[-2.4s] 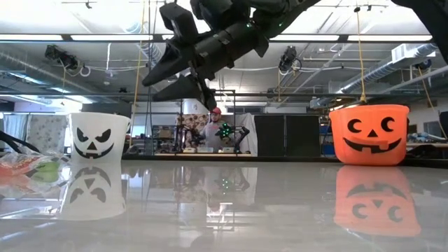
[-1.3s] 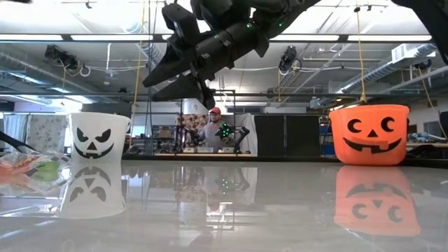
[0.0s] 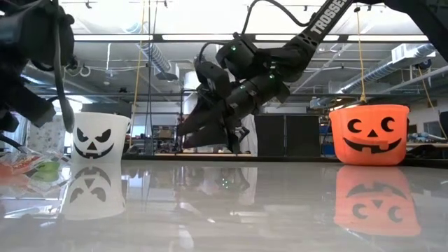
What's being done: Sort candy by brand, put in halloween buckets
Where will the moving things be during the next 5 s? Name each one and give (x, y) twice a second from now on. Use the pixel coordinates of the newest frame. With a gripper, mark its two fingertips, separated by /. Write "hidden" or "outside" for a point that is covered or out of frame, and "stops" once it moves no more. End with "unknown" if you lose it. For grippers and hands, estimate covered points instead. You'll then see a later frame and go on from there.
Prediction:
robot's left gripper: outside outside (20, 70)/(19, 69) outside outside outside outside outside outside outside outside
robot's right gripper: (177, 133)/(183, 145) (175, 129)/(181, 143) (169, 127)/(175, 140) (160, 125)/(168, 139) (159, 124)/(167, 137) (160, 122)/(167, 136) (160, 121)/(167, 135) (163, 122)/(170, 135) (166, 123)/(172, 136) (173, 130)/(178, 141) (173, 132)/(179, 143)

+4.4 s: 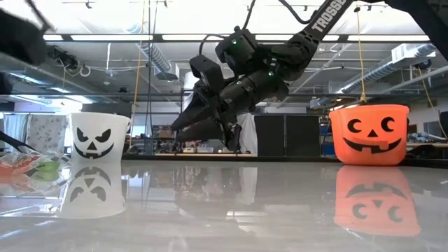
robot's right gripper: (171, 127)/(177, 139) (174, 132)/(179, 142) (172, 131)/(178, 142) (170, 131)/(176, 142) (169, 130)/(176, 142) (165, 125)/(171, 138) (164, 124)/(171, 138) (163, 122)/(170, 136) stops

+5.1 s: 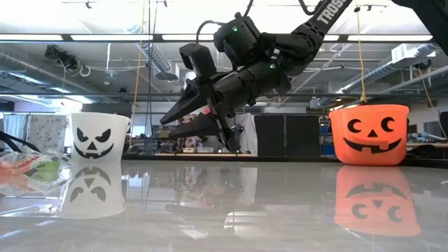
green candy in clear wrapper: (48, 166) (48, 166) (48, 166) (48, 166) (48, 166) (48, 166) (52, 161) (57, 159) (63, 90) (17, 29) hidden
robot's left gripper: outside outside outside (13, 9)/outside (16, 75)/(4, 65) (28, 145)/(14, 143) (47, 164)/(31, 163) (43, 170)/(42, 170) (32, 106)/(31, 105) outside outside
robot's right gripper: (161, 122)/(169, 136) (161, 122)/(169, 136) (162, 123)/(169, 136) (162, 122)/(169, 136) (160, 122)/(168, 136) (162, 130)/(171, 144) (165, 135)/(174, 149) (167, 138)/(177, 152) (167, 137)/(176, 152) stops

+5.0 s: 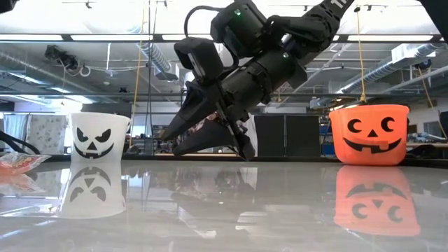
orange candy in clear wrapper: (18, 164) (18, 164) (18, 164) (18, 164) (18, 164) (18, 164) (23, 131) (30, 90) hidden hidden hidden
robot's left gripper: outside outside outside outside (13, 27)/outside (43, 133)/outside (31, 168)/(9, 168) (26, 124)/(25, 124) (20, 21)/(20, 21) outside outside
robot's right gripper: (164, 139)/(174, 154) (164, 139)/(174, 154) (162, 138)/(173, 153) (163, 138)/(173, 153) (162, 137)/(173, 153) (161, 136)/(172, 153) (161, 136)/(172, 154) (160, 137)/(172, 153) (159, 133)/(169, 150) (139, 97)/(150, 116) (146, 87)/(158, 108)

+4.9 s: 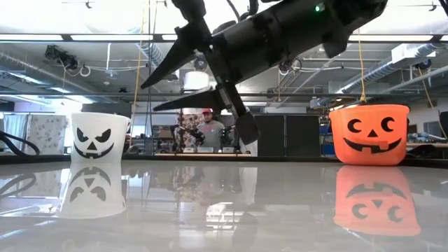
robot's left gripper: outside outside outside outside outside outside outside (159, 16)/(159, 16) (143, 33)/(143, 32) (130, 45)/(130, 44) (131, 64)/(130, 64)
robot's right gripper: (144, 91)/(155, 111) (140, 52)/(152, 77) outside/(123, 18) outside outside outside outside outside (356, 11)/(356, 11) (358, 32)/(358, 32) (351, 51)/(351, 51)

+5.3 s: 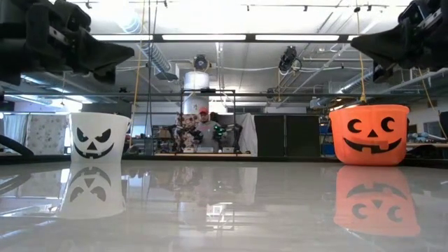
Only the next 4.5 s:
robot's left gripper: (134, 52)/(134, 52) (120, 49)/(120, 49) (109, 56)/(109, 56) (107, 66)/(107, 66) (112, 67)/(112, 67) stops

